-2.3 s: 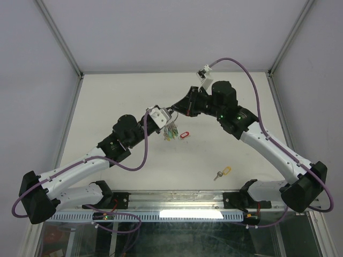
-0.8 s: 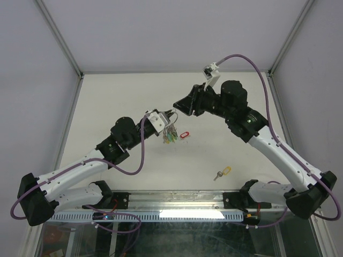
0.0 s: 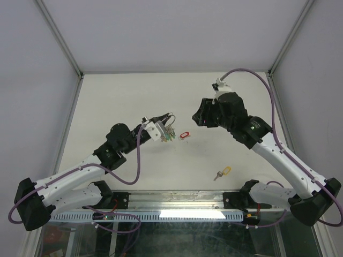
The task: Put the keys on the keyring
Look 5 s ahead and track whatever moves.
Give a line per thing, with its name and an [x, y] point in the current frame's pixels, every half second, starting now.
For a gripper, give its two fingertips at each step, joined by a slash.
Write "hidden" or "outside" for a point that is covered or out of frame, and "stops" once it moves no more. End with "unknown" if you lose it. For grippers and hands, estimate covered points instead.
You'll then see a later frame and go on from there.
large keyring with tagged keys: [169, 130] [166, 128] [161, 122] [152, 115] [150, 113] [154, 118] stops
key with yellow tag: [223, 173] [223, 173] [223, 173] [223, 173] [223, 173] [223, 173] [220, 172] [212, 169] stops
robot's left gripper: [170, 114]/[170, 115] [168, 117]/[169, 118] [165, 112]/[165, 113] [155, 102]/[156, 103] [152, 101]/[153, 102] [154, 102]/[155, 103] stops
robot's right gripper: [194, 116]/[203, 116] [196, 115]/[205, 115] [200, 124]/[209, 125] [202, 148]/[211, 149] [216, 163]/[226, 165] [216, 169]/[226, 172] [214, 170]/[221, 172] [206, 163]/[215, 165] [209, 166]/[215, 166] [208, 165]/[213, 165] [210, 166]/[210, 166]

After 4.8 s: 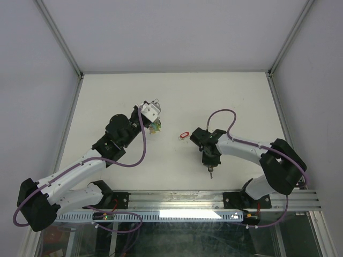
large keyring with tagged keys: [155, 118] [155, 118] [158, 120] [164, 126] [166, 128] [166, 128] stops
key with yellow tag: [211, 169] hidden [195, 141] [188, 137] [178, 121] [174, 119] [172, 118] [171, 117] [169, 115] [171, 114] [173, 113]
robot's left gripper: [155, 102]/[155, 103] [155, 102]/[155, 103] [158, 104]/[158, 105] [166, 109]/[166, 110] [170, 113]/[170, 114] stops
robot's right gripper: [210, 166]/[211, 166] [210, 162]/[210, 162] [202, 146]/[202, 146] [189, 134]/[189, 134] [179, 118]/[179, 118] [174, 116]/[174, 116] [171, 115]/[171, 115] [171, 113]/[171, 113] [169, 111]/[169, 111] [172, 107]/[172, 107] [173, 104]/[173, 104]

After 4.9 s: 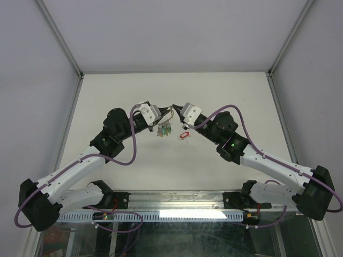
large keyring with tagged keys: [165, 124] [168, 132] [167, 129] [166, 127] [167, 128] [167, 128] [170, 128] [172, 128] [171, 131] [163, 133] [165, 135]
key with yellow tag: [172, 112] [176, 121] [175, 118] [175, 116] [175, 116] hidden [176, 112] [178, 113] [183, 121] [155, 140] [157, 142]
robot's left gripper: [169, 110]/[170, 111] [173, 117]/[173, 118] [171, 115]/[172, 116] [170, 112]/[171, 113] [171, 112]/[171, 113] [171, 112]/[171, 113] [169, 109]/[173, 117] [169, 112]/[171, 117] [170, 120]/[170, 121] [163, 124]/[163, 125] [159, 124]/[160, 124]
robot's right gripper: [173, 104]/[173, 104] [174, 103]/[174, 103] [181, 103]/[188, 97] [174, 109]/[180, 109] [172, 108]/[176, 108] [170, 109]/[170, 109] [175, 109]/[175, 109] [179, 109]/[179, 109] [183, 114]/[183, 114] [188, 119]/[193, 120] [193, 125]/[209, 125]

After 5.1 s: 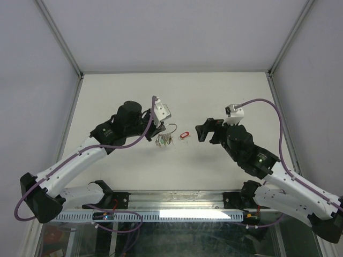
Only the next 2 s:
large keyring with tagged keys: [166, 136] [184, 159] [167, 143] [159, 136] [158, 135]
key with yellow tag: [158, 142] [170, 163] [158, 150] [152, 145] [152, 144]
robot's left gripper: [165, 128]/[166, 129] [178, 149]/[178, 149] [161, 132]/[161, 132] [145, 123]/[149, 124] [123, 104]/[141, 108]
robot's right gripper: [197, 126]/[216, 125] [202, 131]/[221, 129] [199, 133]/[218, 131] [195, 137]/[213, 134] [201, 131]/[221, 128]

